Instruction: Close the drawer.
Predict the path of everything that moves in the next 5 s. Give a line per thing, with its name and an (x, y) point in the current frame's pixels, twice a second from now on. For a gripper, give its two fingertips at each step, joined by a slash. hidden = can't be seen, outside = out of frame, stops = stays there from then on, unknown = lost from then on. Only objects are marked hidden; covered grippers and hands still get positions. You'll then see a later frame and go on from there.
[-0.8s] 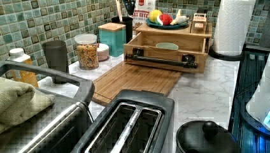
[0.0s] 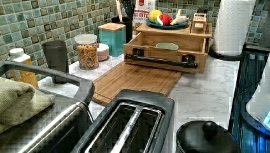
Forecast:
wooden drawer with black handle: (167, 52) (167, 52) (167, 52) (167, 52) (167, 52) (167, 52) (167, 52) (167, 52) (169, 49) (172, 45) (173, 41)
black robot gripper: (131, 17)/(130, 16) (130, 33)/(128, 31) (131, 46)/(129, 45) (135, 57)/(133, 55) (138, 63)/(136, 61) (145, 68)/(143, 67) (153, 72)/(151, 71) (155, 71)/(154, 70) (158, 66)/(156, 65) (161, 60)/(159, 59) (163, 54)/(162, 52)

